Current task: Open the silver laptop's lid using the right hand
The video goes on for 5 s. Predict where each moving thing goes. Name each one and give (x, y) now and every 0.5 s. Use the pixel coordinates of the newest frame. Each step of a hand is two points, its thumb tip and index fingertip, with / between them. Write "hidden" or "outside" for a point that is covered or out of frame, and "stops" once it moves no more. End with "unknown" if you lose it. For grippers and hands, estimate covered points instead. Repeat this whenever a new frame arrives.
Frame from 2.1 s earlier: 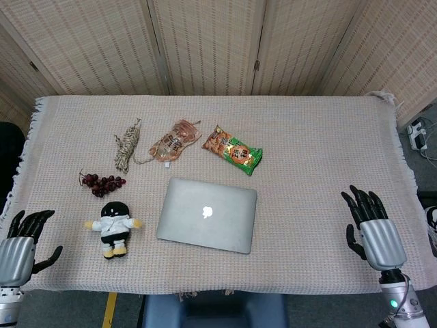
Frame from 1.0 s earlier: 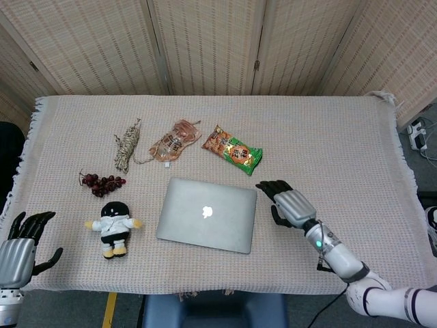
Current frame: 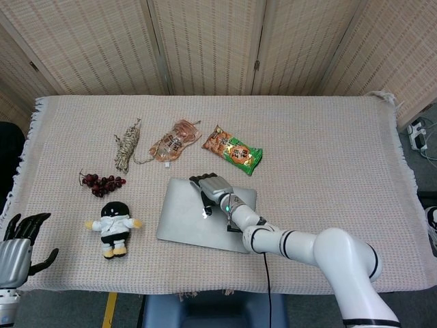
silver laptop: (208, 215) (208, 224) (210, 232) (211, 232) (211, 232) (211, 232) (210, 232) (210, 230) (209, 228) (208, 222) (206, 212)
right robot hand: (208, 213)/(190, 179) (208, 222)/(182, 191) (209, 228)/(185, 201) (212, 238)/(191, 214) (221, 258)/(195, 235) (221, 265)/(193, 245) (217, 265)/(190, 247) (216, 263)/(189, 244) (214, 261)/(187, 242) (212, 255)/(186, 238) (203, 243)/(182, 230)

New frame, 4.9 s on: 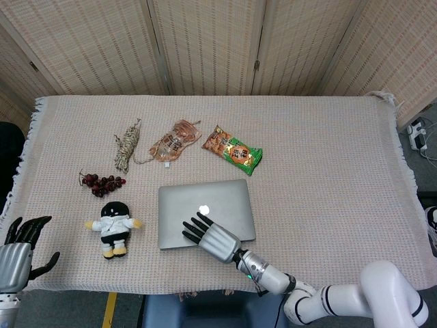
silver laptop: (206, 214) (202, 202) (199, 197) (198, 195) (197, 194) (198, 194) (198, 191) (198, 190) (198, 189) (199, 189) (198, 184)
green and orange snack bag: (233, 150) (233, 150) (233, 150) (233, 149) (233, 148) (233, 148) (233, 146) (233, 145) (233, 143) stops
left robot hand: (58, 253)/(51, 217) (78, 248)/(78, 213) (108, 247)/(117, 221) (134, 246)/(151, 223) (150, 247)/(167, 225) (153, 241)/(169, 219) stops
right robot hand: (206, 245)/(183, 232) (184, 230)/(176, 217) (180, 221)/(171, 207) (179, 218)/(171, 203) (178, 216)/(170, 202) (179, 215)/(171, 202) (181, 214)/(175, 200) (186, 208)/(181, 189) (197, 189)/(188, 168) (204, 166)/(193, 144) (209, 148)/(198, 123)

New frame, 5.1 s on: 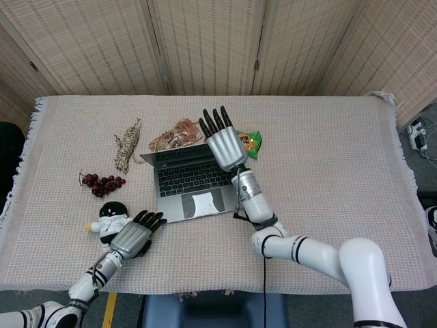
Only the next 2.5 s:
silver laptop: (197, 182) (196, 177) (196, 173) stops
left robot hand: (150, 241)/(167, 221) (150, 241)/(167, 221) (150, 241)/(166, 221) (150, 241)/(166, 220) (143, 234)/(157, 212) (126, 220)/(136, 195)
right robot hand: (210, 145)/(199, 120) (218, 134)/(208, 107) (218, 126)/(209, 98) (219, 123)/(209, 93) (240, 135)/(228, 102) (290, 161)/(277, 124)

